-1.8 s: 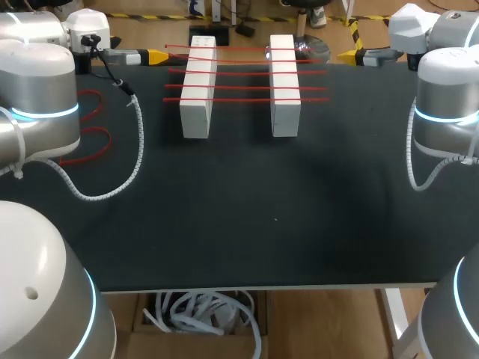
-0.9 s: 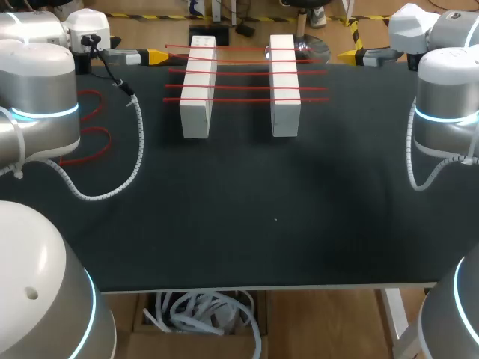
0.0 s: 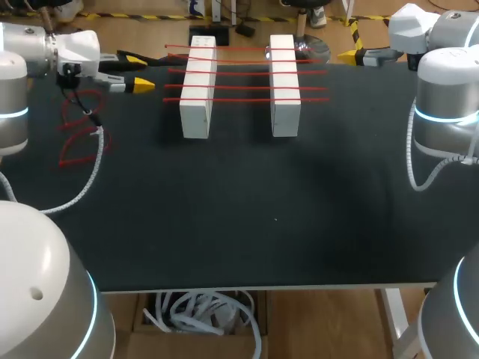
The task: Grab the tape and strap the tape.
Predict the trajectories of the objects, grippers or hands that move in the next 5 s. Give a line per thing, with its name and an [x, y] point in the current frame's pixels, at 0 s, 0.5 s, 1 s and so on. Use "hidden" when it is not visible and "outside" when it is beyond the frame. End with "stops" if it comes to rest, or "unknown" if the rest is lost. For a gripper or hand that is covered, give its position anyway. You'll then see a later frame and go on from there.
robot's left gripper: [145, 74] [150, 80] [154, 86] [160, 94] [164, 98] [164, 98] [160, 98] [158, 98] [162, 100] stops

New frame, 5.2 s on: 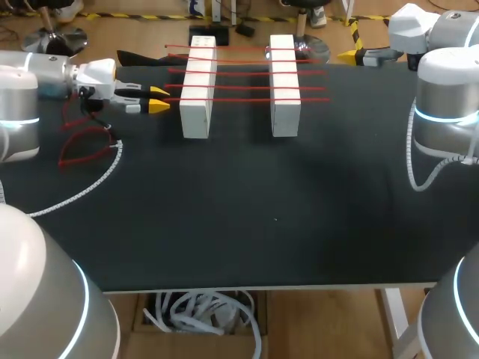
red cable tie: [246, 99] [246, 99] [246, 99] [246, 98] [246, 97] [246, 85] [245, 73] [246, 59] [252, 41] [258, 24] [254, 26]
robot's left gripper: [164, 100] [162, 99] [163, 100] [162, 100] [163, 96] [164, 76] [163, 61] [164, 40] [171, 27] [174, 13] [174, 13]

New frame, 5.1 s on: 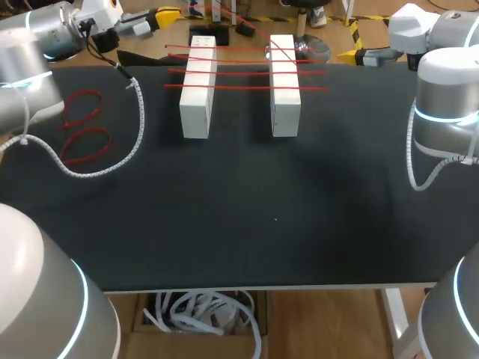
red cable tie: [252, 28] [271, 9] [281, 10] [283, 15] [285, 19] [286, 21] [287, 22] [288, 22] stops
robot's left gripper: [175, 13] [193, 7] [205, 8] [207, 13] stops
robot's right gripper: [363, 40] [363, 40] [363, 40] [363, 40] [363, 40] [363, 40] [363, 40] [363, 40] [363, 40] [365, 35] [360, 30]

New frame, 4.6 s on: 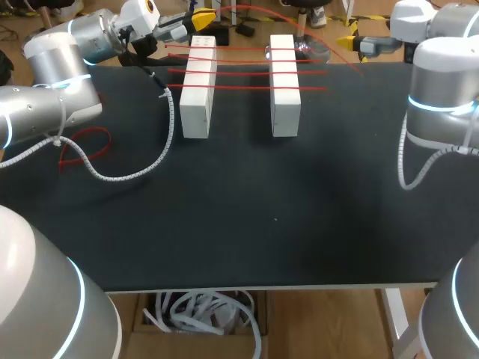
robot's right gripper: [363, 34] [361, 28] [362, 28] [340, 31] [345, 49] [341, 41] [338, 46] [340, 41] [341, 40] [345, 40] [352, 39]

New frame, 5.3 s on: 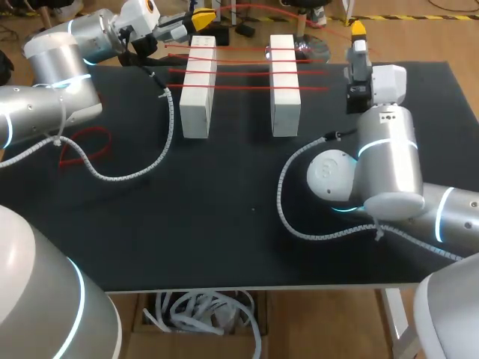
red cable tie: [296, 16] [297, 15] [298, 14] [296, 10] [294, 2] [293, 1] [292, 2] [292, 2] [294, 7] [295, 9] [297, 19]
robot's right gripper: [357, 39] [361, 37] [361, 37] [359, 28] [359, 21] [352, 25] [355, 25] [355, 28] stops

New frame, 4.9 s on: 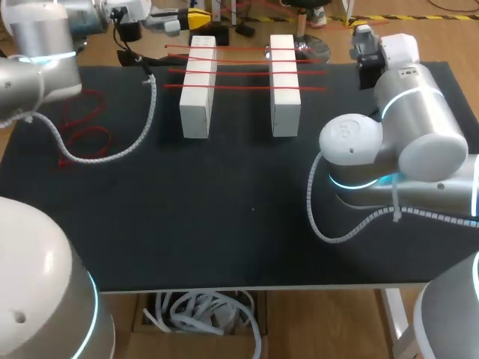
red cable tie: [297, 16] [298, 30] [299, 39] [302, 48] [304, 57] stops
robot's left gripper: [205, 17] [205, 16] [208, 12] [217, 17] [234, 15] [237, 19] [239, 21] [240, 22] [240, 20] [245, 14] [244, 14]

